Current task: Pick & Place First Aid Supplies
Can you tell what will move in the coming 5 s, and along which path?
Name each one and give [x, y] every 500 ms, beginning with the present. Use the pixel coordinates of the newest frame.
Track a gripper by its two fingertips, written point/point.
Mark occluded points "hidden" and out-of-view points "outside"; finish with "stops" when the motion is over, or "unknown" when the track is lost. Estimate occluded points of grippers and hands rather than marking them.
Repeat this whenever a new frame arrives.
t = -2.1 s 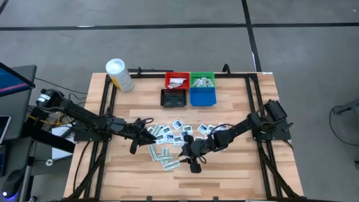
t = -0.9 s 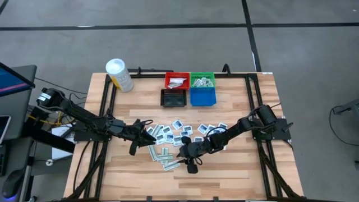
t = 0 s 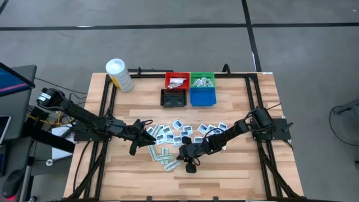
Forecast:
long wrapped bandage: [172, 166] [176, 164] [176, 163] [176, 162] [176, 160] stops
robot's left gripper: [156, 141]/[155, 143] [157, 137]/[156, 140] [158, 133]/[157, 136] stops
robot's right gripper: [179, 162]/[179, 162] [176, 158]/[176, 158] [174, 143]/[174, 143] [175, 150]/[175, 148] [170, 157]/[170, 150] [176, 158]/[174, 151] [173, 159]/[172, 152] [171, 159]/[170, 152] [175, 157]/[174, 150] [179, 155]/[178, 150] [179, 153]/[179, 149]

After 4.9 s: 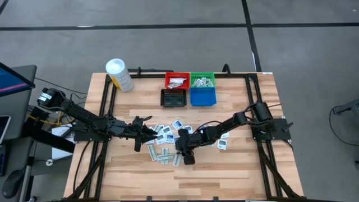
long wrapped bandage: [177, 159] [174, 154] [171, 152] [164, 148] [163, 144] [161, 141] [160, 138] [159, 138] [159, 137] [159, 137] [163, 122]
long wrapped bandage: [165, 158] [164, 156] [162, 156] [156, 154] stops
robot's left gripper: [158, 134]/[157, 137] [157, 134]/[157, 137] [158, 134]/[157, 137] [157, 134]/[157, 137] [157, 134]/[157, 137] [157, 134]/[157, 137] [157, 134]/[157, 137] [157, 135]/[157, 138] [157, 135]/[157, 137] [157, 135]/[157, 135] [159, 123]/[159, 123]
robot's right gripper: [179, 154]/[179, 150] [179, 151]/[179, 150] [173, 148]/[173, 148] [164, 139]/[164, 139] [158, 129]/[158, 129] [161, 129]/[161, 129] [162, 135]/[162, 135] [157, 132]/[157, 132] [157, 128]/[157, 128] [159, 130]/[159, 127] [168, 126]/[168, 119]

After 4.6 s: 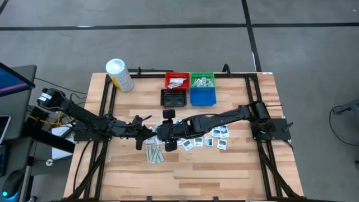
long wrapped bandage: [159, 137] [164, 118] [168, 99] [172, 83] [174, 84] [177, 84] [176, 85] hidden [176, 85] stops
robot's left gripper: [157, 134]/[157, 134] [159, 119]/[159, 119] [157, 95]/[157, 95] [169, 81]/[169, 81] [176, 78]/[176, 78] [175, 77]/[177, 79] [169, 81]/[170, 84] [159, 102]/[160, 105] [157, 118]/[157, 121] [156, 123]/[157, 126] [156, 124]/[157, 127]
robot's right gripper: [160, 131]/[159, 127] [171, 124]/[171, 117] [178, 110]/[177, 106] [179, 89]/[179, 86] [184, 80]/[184, 77] [183, 80]/[183, 78] [181, 81]/[181, 81] [173, 95]/[173, 95] [169, 116]/[169, 116] [172, 123]/[172, 123] [185, 123]/[185, 123]

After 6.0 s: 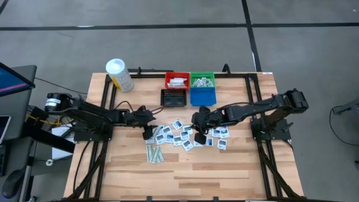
long wrapped bandage: [156, 131] [156, 131] [156, 131] [156, 130] [157, 128] [157, 125] [156, 119] [156, 114] [156, 117] [155, 121] [155, 126]
square blue-and-white wipe packet: [160, 130] [160, 129] [160, 129] [161, 128] [162, 125] [162, 122] [161, 116] [161, 111] [160, 114] [160, 119] [159, 125]
robot's left gripper: [156, 120]/[158, 126] [156, 123]/[158, 128] [157, 126]/[157, 127] [158, 126]/[158, 126] [159, 121]/[159, 121] [159, 120]/[159, 120] [158, 114]/[159, 114] [157, 106]/[157, 106] [157, 115]/[157, 115] [157, 121]/[157, 122] [157, 120]/[157, 121]
robot's right gripper: [191, 128]/[191, 127] [191, 127]/[191, 127] [191, 127]/[191, 127] [190, 127]/[190, 127] [190, 124]/[190, 124] [188, 120]/[188, 120] [185, 109]/[185, 109] [184, 105]/[184, 105] [183, 106]/[183, 106] [182, 111]/[182, 111] [182, 113]/[182, 113]

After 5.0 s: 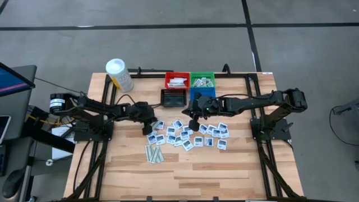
long wrapped bandage: [155, 126] [155, 126] [155, 126] [156, 125] [156, 124] [158, 121] [158, 121] [158, 121] [161, 120] stops
robot's right gripper: [182, 113]/[182, 113] [182, 113]/[182, 113] [184, 114]/[184, 114] [184, 114]/[184, 114] [184, 114]/[184, 114] [184, 115]/[184, 115] [184, 118]/[184, 118] stops

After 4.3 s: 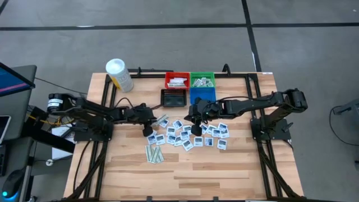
long wrapped bandage: [161, 120] [161, 120] [161, 120] [161, 120] [163, 120] [165, 122] [165, 113] [168, 93] [177, 77] stops
robot's left gripper: [157, 119]/[157, 121] [161, 117]/[162, 121] [161, 114]/[163, 118] [162, 116]/[164, 119] [163, 118]/[163, 118] [167, 119]/[167, 119] [167, 111]/[167, 111] [168, 90]/[168, 90] [178, 73]/[178, 73] [177, 70]/[177, 70] [175, 72]/[177, 74]
robot's right gripper: [185, 119]/[185, 119] [185, 120]/[185, 120] [185, 120]/[185, 120] [185, 120]/[185, 120] [185, 120]/[185, 120] [185, 120]/[185, 120] [186, 121]/[186, 120] [188, 116]/[188, 116] [194, 109]/[194, 108] [201, 107]/[201, 107] [199, 98]/[199, 98]

